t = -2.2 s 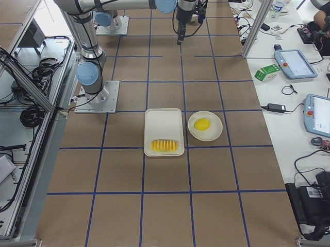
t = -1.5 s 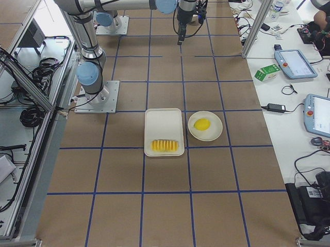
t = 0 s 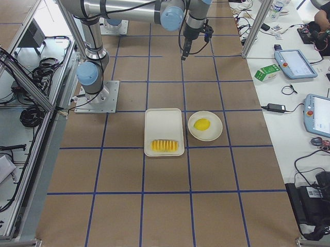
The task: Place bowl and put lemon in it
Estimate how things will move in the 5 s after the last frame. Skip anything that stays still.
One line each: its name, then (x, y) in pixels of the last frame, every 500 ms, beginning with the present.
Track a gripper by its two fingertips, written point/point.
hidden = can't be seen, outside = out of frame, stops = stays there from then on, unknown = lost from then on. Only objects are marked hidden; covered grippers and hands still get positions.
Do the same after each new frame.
white bowl: hidden hidden hidden (192, 15) (192, 14) (192, 13) (192, 18) (192, 30) (192, 38) hidden hidden
yellow lemon: (202, 124) (202, 124) (202, 124) (202, 124) (202, 124) (202, 124) (202, 124) (201, 124) (200, 119) (198, 100) (197, 82)
right gripper: (183, 60)/(185, 56) (192, 77)/(192, 72) (200, 94)/(200, 88) (209, 111)/(208, 104) (209, 119)/(208, 112) (210, 126)/(209, 118) (209, 129)/(208, 122) (208, 129)/(207, 122) (206, 123)/(205, 117) (204, 105)/(203, 98) (201, 86)/(201, 80)
left gripper: outside outside outside (190, 14)/(191, 11) (191, 11)/(191, 9) (191, 9)/(191, 7) (191, 13)/(191, 12) (191, 25)/(191, 23) (191, 33)/(191, 32) outside outside

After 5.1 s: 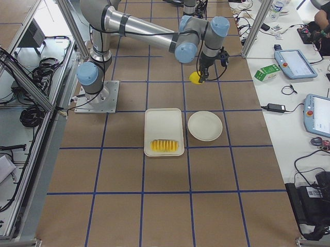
yellow lemon: (196, 78) (191, 54) (188, 45) (187, 46) (186, 47) (185, 49) stops
right gripper: (201, 82)/(201, 76) (195, 58)/(195, 53) (191, 49)/(191, 44) (190, 49)/(190, 44) (188, 50)/(188, 45) (187, 51)/(187, 46) (188, 50)/(188, 45) (188, 47)/(188, 43) (187, 42)/(187, 37) (184, 42)/(185, 38) (183, 44)/(183, 40)

